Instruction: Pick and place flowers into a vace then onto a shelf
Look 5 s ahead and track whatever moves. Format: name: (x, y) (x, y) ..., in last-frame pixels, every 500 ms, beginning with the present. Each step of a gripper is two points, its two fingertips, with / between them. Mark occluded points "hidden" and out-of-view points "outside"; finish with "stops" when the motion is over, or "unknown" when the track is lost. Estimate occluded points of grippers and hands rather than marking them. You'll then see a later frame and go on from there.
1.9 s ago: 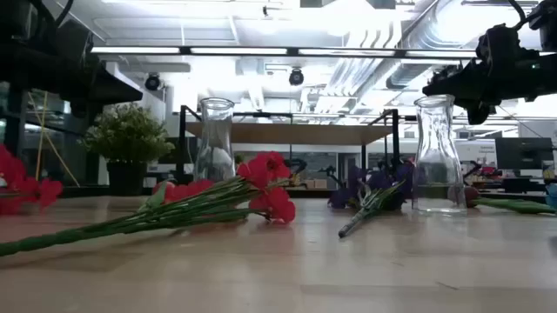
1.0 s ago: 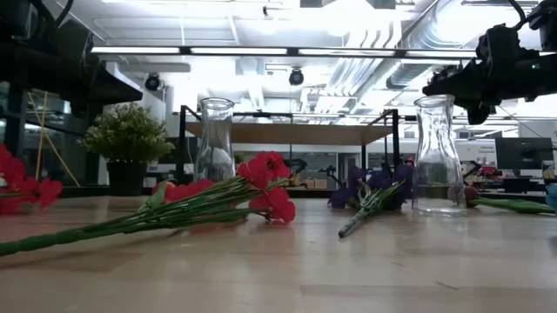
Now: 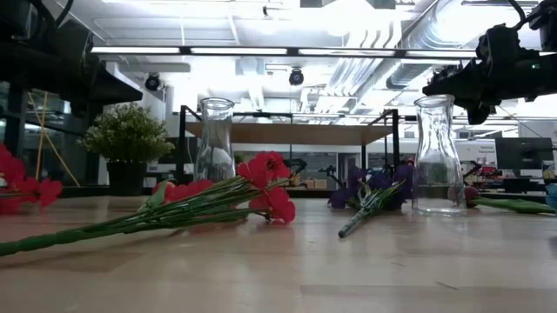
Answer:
left gripper: (143, 94)/(141, 97) (144, 69)/(142, 72) (144, 49)/(143, 52) outside outside outside outside outside outside (137, 55)/(143, 55) (137, 82)/(142, 82)
right gripper: (422, 90)/(425, 93) (422, 83)/(425, 87) (422, 78)/(425, 82) outside outside outside outside outside outside outside outside

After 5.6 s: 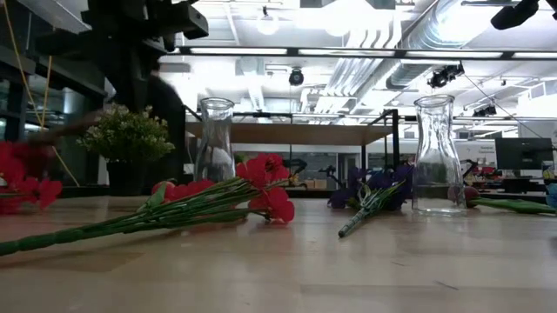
left gripper: (137, 114)/(142, 114) (139, 135)/(145, 134) (142, 156)/(148, 154) (143, 174)/(156, 169) (117, 200)/(155, 191) (112, 213)/(151, 206) (113, 213)/(149, 208) (113, 214)/(148, 208) (113, 214)/(148, 209) (112, 214)/(148, 210) (115, 214)/(121, 213)

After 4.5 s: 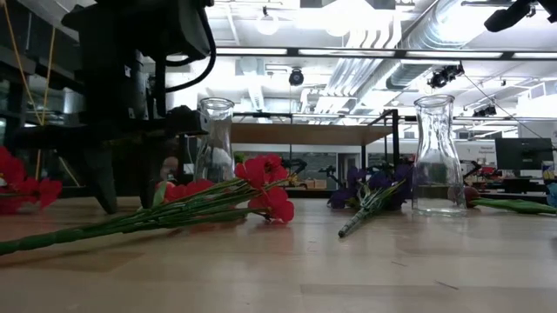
single red tulip: (126, 211) (120, 210) (116, 208) (106, 191) (101, 142) (94, 72) (146, 5) (170, 4) (191, 4) (200, 5) (195, 6)
left gripper: (112, 214)/(148, 210) (115, 214)/(121, 213) (110, 212)/(116, 211) (92, 197)/(99, 196) (81, 144)/(88, 143) (38, 83)/(45, 82) outside outside outside outside outside

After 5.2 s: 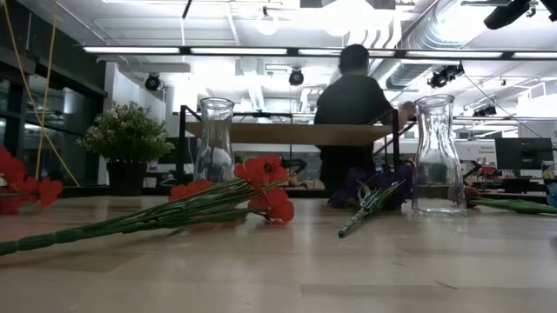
single red tulip: (189, 6) (192, 10) (196, 14) (202, 20) (206, 29) (207, 43) (208, 57) (211, 66) (210, 78) (207, 86) (206, 87)
left gripper: outside outside (199, 15)/(197, 17) (205, 19)/(202, 22) (210, 31)/(207, 33) (211, 45)/(208, 48) (211, 61)/(209, 63) (214, 69)/(208, 72) (215, 78)/(205, 82) (207, 84)/(197, 88) (196, 85)/(185, 89)

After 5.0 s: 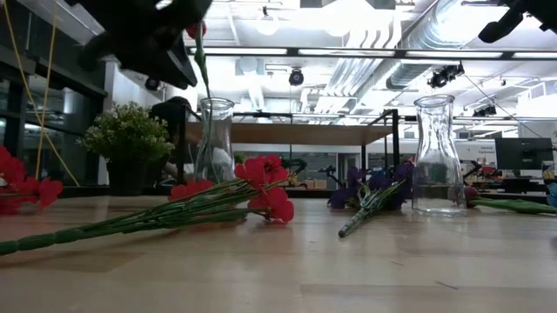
bunch of red flowers: (16, 185) (16, 185) (16, 185) (16, 185) (16, 185) (16, 185) (16, 185) (16, 185) (16, 185) (25, 184) (37, 182)
left gripper: (196, 85)/(185, 89) (144, 70)/(131, 75) outside outside outside outside outside outside outside outside outside

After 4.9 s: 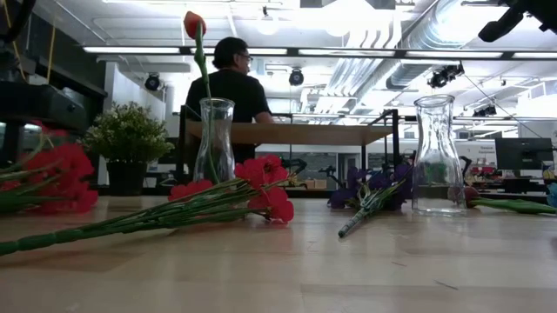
bunch of red flowers: (37, 183) (37, 182) (50, 170) (60, 119) (69, 69) (89, 37) (154, 31) (226, 17) (264, 7) hidden (223, 9)
left gripper: outside outside outside outside outside (18, 21)/(24, 14) (28, 10)/(35, 3) outside outside outside outside

